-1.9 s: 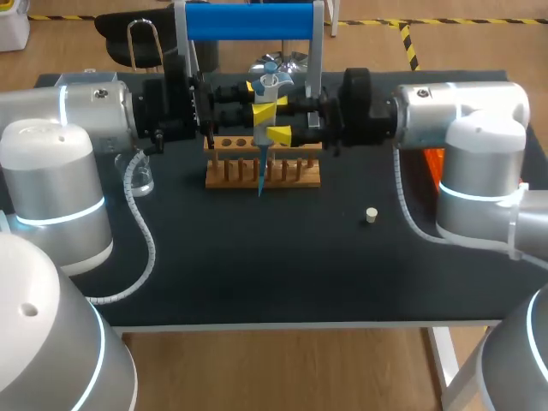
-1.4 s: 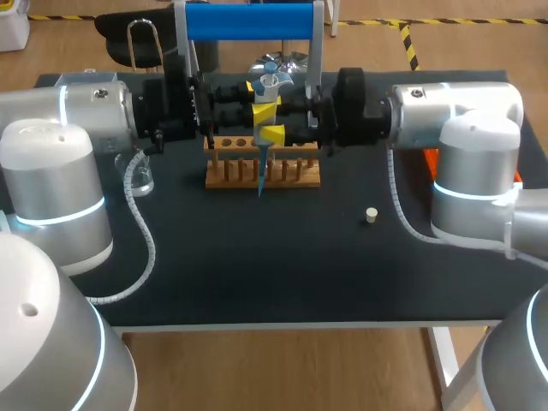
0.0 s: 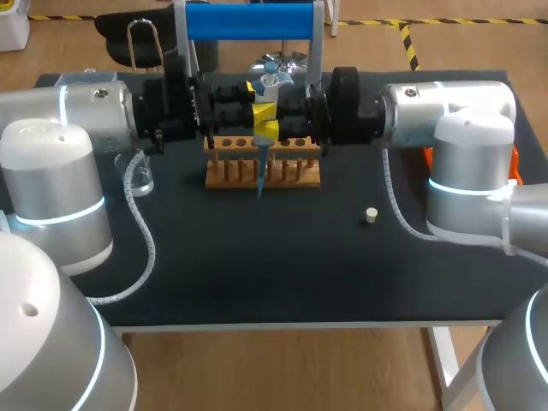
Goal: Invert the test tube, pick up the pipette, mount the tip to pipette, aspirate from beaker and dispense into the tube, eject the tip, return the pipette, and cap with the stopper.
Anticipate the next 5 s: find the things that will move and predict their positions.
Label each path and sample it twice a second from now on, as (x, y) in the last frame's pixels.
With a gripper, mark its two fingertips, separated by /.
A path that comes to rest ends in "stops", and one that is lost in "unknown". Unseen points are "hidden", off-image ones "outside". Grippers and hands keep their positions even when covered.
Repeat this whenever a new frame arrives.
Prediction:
white and blue pipette: (265, 115) (265, 115) (266, 114) (283, 109) (324, 97) (362, 85) (393, 73) (423, 61) (473, 50) (506, 54) (510, 57)
clear pipette tip: (260, 187) (260, 188) (260, 188) (278, 182) (315, 168) (347, 156) (372, 146) (397, 137) (442, 124) (470, 126) (474, 128)
robot's left gripper: (273, 93)/(276, 104) (274, 93)/(276, 104) (272, 92)/(276, 105) (269, 79)/(280, 118) stops
robot's right gripper: (250, 125)/(249, 114) (252, 126)/(250, 115) (250, 126)/(249, 115) (261, 127)/(259, 116) (309, 111)/(304, 101) (341, 105)/(336, 94) (341, 105)/(336, 94) (386, 86)/(381, 75) (460, 66)/(455, 55) (498, 66)/(493, 56) (497, 69)/(491, 60)

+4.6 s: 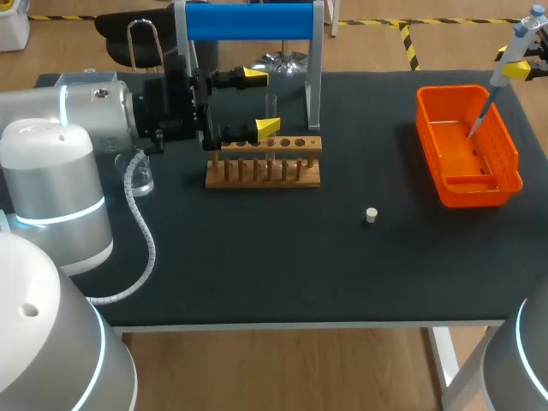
robot's left gripper: (269, 79)/(280, 118) (269, 79)/(280, 118) (269, 79)/(280, 118) (269, 79)/(280, 118) (269, 79)/(280, 118) (269, 79)/(280, 118) (281, 75)/(291, 115) (335, 49)/(344, 85) (392, 22)/(403, 56) (423, 25)/(428, 40) (431, 29)/(431, 29)
robot's right gripper: (499, 68)/(494, 58) (496, 70)/(491, 61) (499, 70)/(493, 61) (502, 59)/(497, 50) stops

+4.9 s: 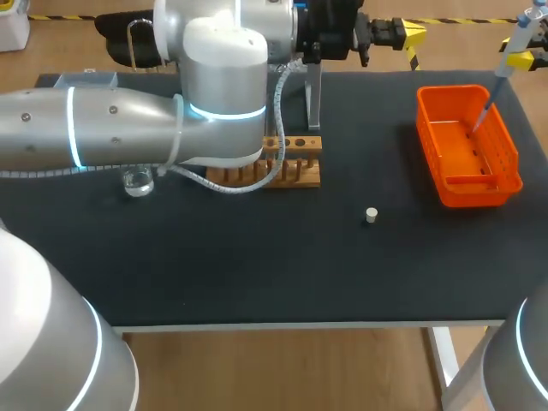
clear pipette tip: (479, 119) (479, 119) (479, 119) (479, 119) (479, 119) (480, 119) (480, 120) (479, 121) (478, 123) (480, 129) (477, 149)
robot's left gripper: (426, 32)/(427, 32) (463, 20)/(463, 20) (493, 13)/(493, 13) (513, 6)/(513, 6) (524, 4)/(524, 4) (532, 7)/(532, 7) (533, 9)/(533, 9) (534, 13)/(534, 13) (533, 17)/(533, 17) (530, 21)/(530, 21) (529, 21)/(529, 21)

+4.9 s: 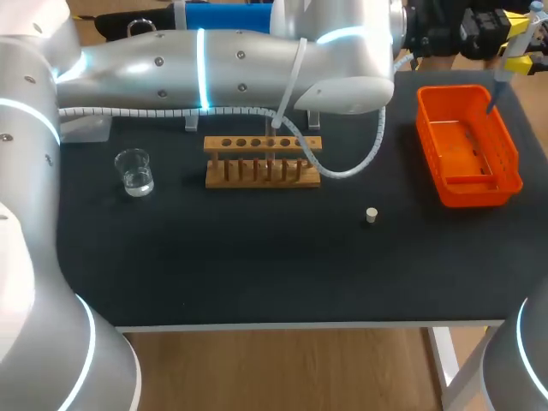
white and blue pipette: (515, 52) (516, 49) (516, 47) (516, 47) (516, 47) (516, 47) (516, 47) (516, 47) (516, 47) (499, 54) (476, 63)
robot's left gripper: (529, 22)/(529, 22) (529, 7)/(529, 7) (525, 0)/(529, 7) outside/(489, 25) (413, 31)/(426, 63) (351, 58)/(363, 91) (314, 71)/(326, 103) (303, 79)/(316, 111) stops
robot's right gripper: (502, 61)/(498, 52) (503, 58)/(498, 49) (503, 57)/(499, 48) (503, 58)/(499, 48) (503, 58)/(499, 48) (503, 58)/(499, 48) (503, 58)/(499, 48) (503, 58)/(499, 48) (503, 58)/(499, 48) (503, 58)/(499, 48) (473, 72)/(467, 63)

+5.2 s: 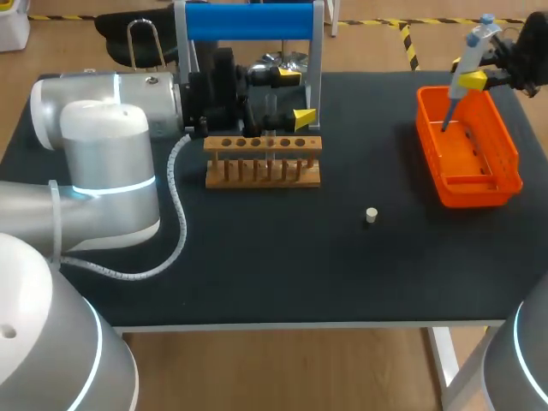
white and blue pipette: (467, 67) (414, 92) (370, 98) (333, 103) (315, 106) (307, 107) (302, 106) stops
robot's left gripper: (302, 79)/(315, 110) (302, 79)/(315, 110) (302, 79)/(315, 110) (302, 79)/(315, 110) (302, 79)/(315, 110) (303, 80)/(314, 109) (304, 84)/(313, 105) (306, 89)/(310, 98) stops
robot's right gripper: (455, 79)/(449, 70) (401, 106)/(395, 96) (357, 111)/(352, 102) (321, 116)/(316, 106) (302, 119)/(298, 110) (292, 119)/(288, 109) (289, 119)/(285, 110) (287, 120)/(284, 111) (288, 124)/(283, 109) (320, 123)/(310, 89) (331, 81)/(331, 50)

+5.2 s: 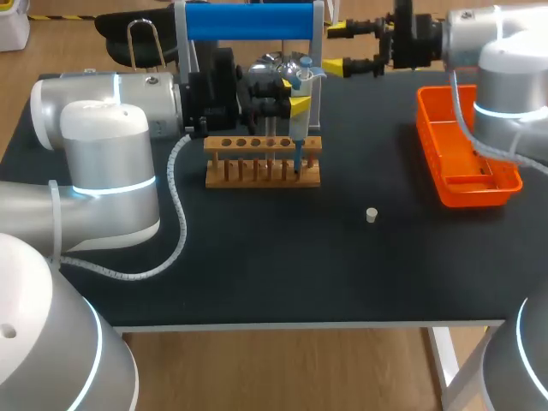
white and blue pipette: (301, 108) (301, 108) (301, 108) (301, 108) (298, 108) (291, 107) (273, 104) (211, 89) (201, 70) (200, 55) (204, 50)
robot's left gripper: (307, 90)/(310, 99) (307, 90)/(310, 99) (307, 90)/(310, 99) (307, 90)/(310, 99) (307, 90)/(310, 99) (307, 90)/(310, 99) (278, 88)/(283, 96) (214, 72)/(221, 79) (198, 52)/(206, 58) (197, 36)/(206, 41) (204, 31)/(214, 34)
robot's right gripper: (320, 63)/(323, 35) (297, 48)/(305, 22) (282, 42)/(292, 17) stops

